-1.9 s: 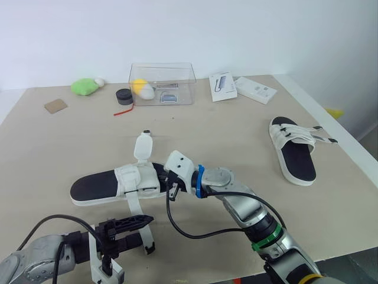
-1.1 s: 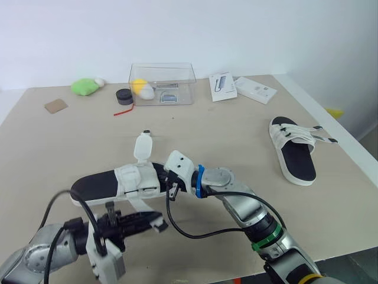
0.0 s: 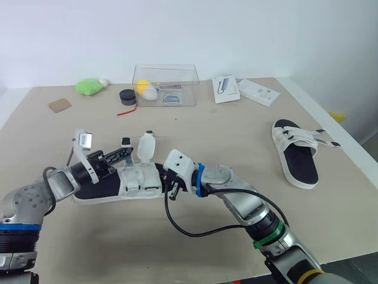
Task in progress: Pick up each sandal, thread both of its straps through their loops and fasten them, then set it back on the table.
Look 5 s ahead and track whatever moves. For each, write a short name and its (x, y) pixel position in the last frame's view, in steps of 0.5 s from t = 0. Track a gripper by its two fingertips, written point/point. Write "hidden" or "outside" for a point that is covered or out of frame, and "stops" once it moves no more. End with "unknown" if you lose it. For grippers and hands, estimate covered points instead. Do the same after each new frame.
left gripper: (133, 149)/(132, 151) (136, 151)/(135, 154) (133, 156)/(132, 159) (125, 155)/(131, 161) (117, 153)/(129, 162) (116, 143)/(131, 156) (126, 135)/(137, 148) (144, 136)/(147, 144) (153, 138)/(153, 142) (159, 151)/(157, 153) (155, 157)/(154, 161)

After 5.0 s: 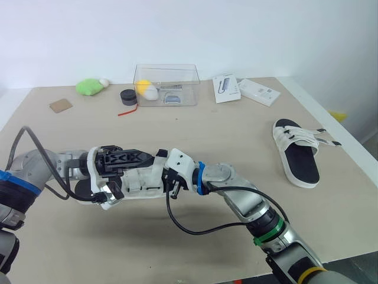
left gripper: (155, 157)/(154, 161) (160, 160)/(164, 166) (150, 139)/(160, 157) (148, 123)/(159, 144) (166, 143)/(168, 151) (173, 160)/(172, 164) (172, 163)/(170, 167) (172, 155)/(171, 160) (175, 151)/(174, 156) (174, 159)/(172, 163) (173, 158)/(172, 162)

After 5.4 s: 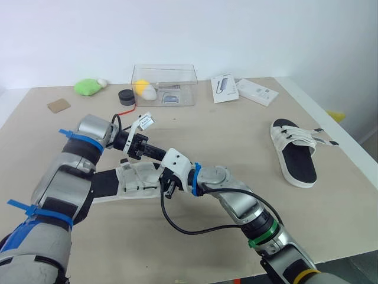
left gripper: (173, 157)/(171, 161) (169, 164)/(167, 168) (165, 162)/(163, 166) (152, 179)/(151, 187) (139, 206)/(140, 226) (140, 220)/(142, 238) (156, 210)/(157, 212) (151, 177)/(151, 178) (149, 165)/(150, 167) (150, 168)/(150, 169) (150, 171)/(151, 172)

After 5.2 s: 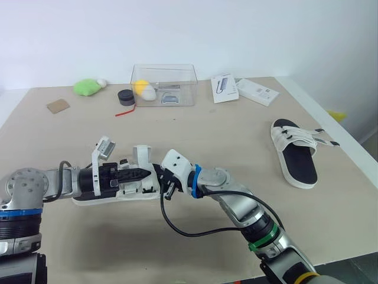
left gripper: (151, 172)/(151, 173) (153, 178)/(153, 180) (153, 186)/(153, 187) (148, 184)/(149, 187) (139, 175)/(143, 180) (135, 176)/(141, 185) (144, 212)/(157, 231) (145, 199)/(159, 217) (157, 217)/(158, 220) (155, 235)/(156, 239) (138, 226)/(147, 249)

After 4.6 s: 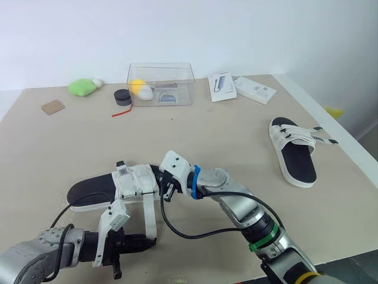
white sandal with black insole: (120, 187) (120, 187) (120, 187) (120, 187) (120, 187) (120, 187) (122, 190) (122, 194) (118, 193) (119, 186) (122, 176)
left gripper: (155, 239)/(156, 243) (133, 222)/(145, 250) (139, 225)/(143, 214) (148, 231)/(152, 203) (157, 232)/(160, 219) (164, 218)/(165, 214) (168, 193)/(169, 189) (165, 185)/(166, 182) (153, 193)/(154, 190) (138, 168)/(138, 164) (133, 153)/(133, 149)
right gripper: (155, 176)/(156, 179) (155, 176)/(156, 179) (155, 176)/(156, 179) (155, 176)/(156, 179) (155, 176)/(156, 179) (155, 176)/(155, 179) (157, 173)/(157, 176) (158, 169)/(159, 173) (156, 171)/(157, 175) (155, 172)/(156, 175) (154, 173)/(154, 177)

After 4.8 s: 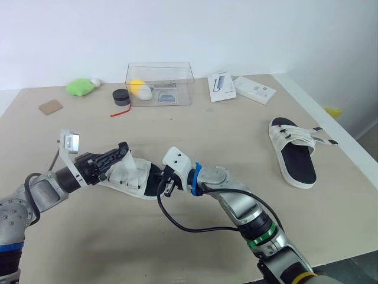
white sandal with black insole: (123, 176) (122, 175) (121, 173) (122, 173) (122, 173) (122, 173) (122, 173) (123, 173) (126, 172) (92, 152) (71, 140)
left gripper: (128, 151)/(127, 148) (142, 155)/(142, 151) (146, 146)/(146, 142) (145, 146)/(145, 143) (145, 153)/(145, 149) (140, 144)/(145, 156) (120, 134)/(130, 154) (114, 133)/(120, 156) (125, 138)/(121, 164) (92, 128)/(93, 148) (72, 121)/(77, 138)
right gripper: (154, 173)/(155, 177) (153, 173)/(154, 177) (153, 173)/(154, 177) (153, 173)/(154, 177) (153, 173)/(154, 177) (153, 173)/(154, 177) (159, 167)/(159, 171) (169, 153)/(166, 165) (178, 135)/(171, 162) (178, 126)/(171, 154) (178, 121)/(171, 149)

